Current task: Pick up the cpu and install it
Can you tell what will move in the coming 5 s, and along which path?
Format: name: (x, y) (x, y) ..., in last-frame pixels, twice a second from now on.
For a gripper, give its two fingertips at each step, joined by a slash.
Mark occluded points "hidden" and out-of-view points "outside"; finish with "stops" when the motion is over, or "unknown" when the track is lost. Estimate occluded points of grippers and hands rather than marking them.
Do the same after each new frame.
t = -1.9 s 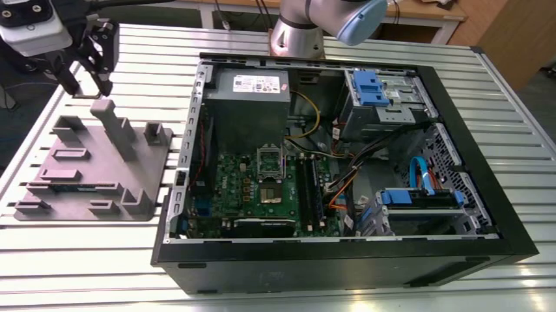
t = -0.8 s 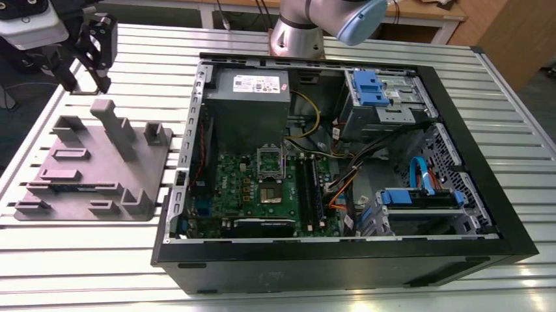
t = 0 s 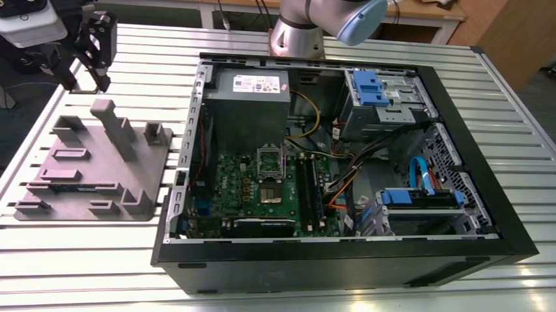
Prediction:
square silver CPU chip: (86, 86) (89, 86) (93, 86) (99, 86) (106, 87) (113, 87) (120, 87) (124, 88) stops
gripper: (104, 97)/(75, 97) (106, 97)/(77, 97) (110, 97)/(81, 97) (116, 97)/(87, 97) (123, 97)/(94, 97) (131, 97)/(103, 97) (138, 97)/(109, 97) (141, 97)/(112, 97) stops

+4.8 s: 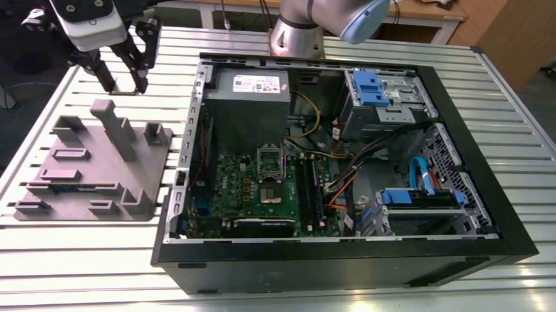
square silver CPU chip: (125, 88) (132, 88) (136, 88) (138, 88) (140, 88) (142, 88) (146, 88) (152, 89) (157, 89) (162, 89) (165, 89)
gripper: (143, 97)/(114, 97) (149, 98)/(121, 98) (154, 98)/(125, 98) (156, 98)/(127, 98) (156, 98)/(128, 98) (158, 98)/(130, 98) (163, 98)/(134, 98) (169, 98)/(140, 98) (175, 98)/(146, 99) (179, 99)/(151, 99) (184, 99)/(156, 99)

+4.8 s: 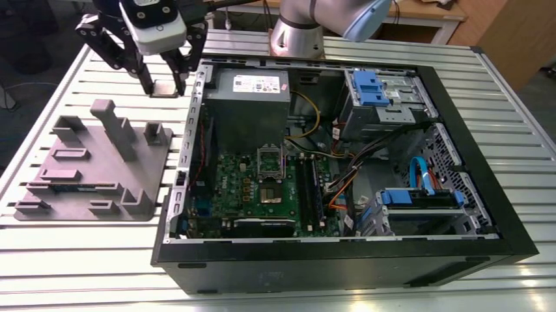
square silver CPU chip: (164, 89) (167, 90) (169, 90) (171, 90) (171, 90) (174, 90) (178, 90) (184, 90) (188, 90) (191, 91) (194, 91)
gripper: (182, 99)/(154, 99) (186, 99)/(158, 99) (188, 99)/(160, 99) (188, 99)/(160, 99) (188, 99)/(160, 99) (190, 99)/(163, 99) (196, 99)/(168, 99) (201, 99)/(174, 99) (207, 99)/(179, 99) stops

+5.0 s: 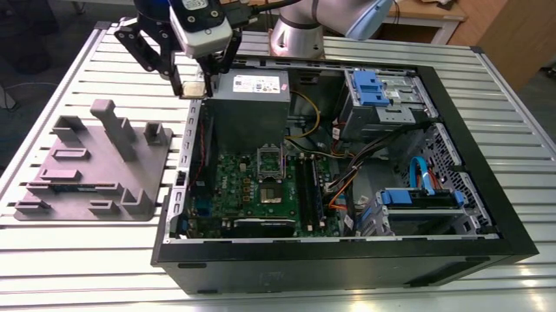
square silver CPU chip: (194, 91) (201, 91) (208, 91) (215, 91) (222, 92) (229, 92) (236, 93) (236, 93) (237, 93) (239, 93) (243, 94)
gripper: (210, 99)/(183, 99) (216, 99)/(189, 100) (224, 100)/(196, 100) (232, 100)/(205, 100) (241, 101)/(214, 101) (248, 101)/(222, 101) (251, 102)/(225, 102) (252, 102)/(225, 102) (252, 102)/(226, 102) (254, 102)/(227, 102) (258, 102)/(232, 102)

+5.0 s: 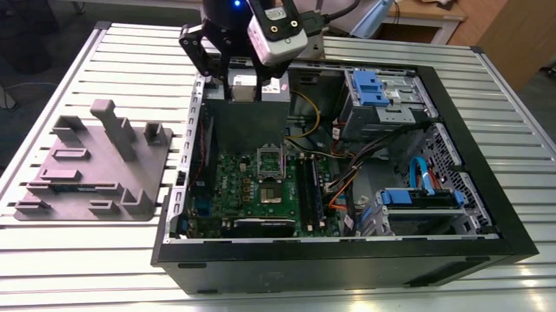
square silver CPU chip: (243, 94) (246, 94) (248, 94) (249, 94) (254, 95) (257, 95) (260, 96) (263, 96) (266, 97) (268, 98) (268, 103)
gripper: (258, 102)/(232, 102) (262, 102)/(235, 102) (262, 102)/(236, 102) (264, 102)/(238, 102) (268, 103)/(242, 103) (273, 103)/(246, 103) (276, 103)/(250, 103) (278, 103)/(251, 103) (281, 104)/(255, 104) (282, 105)/(256, 105) (282, 110)/(256, 110)

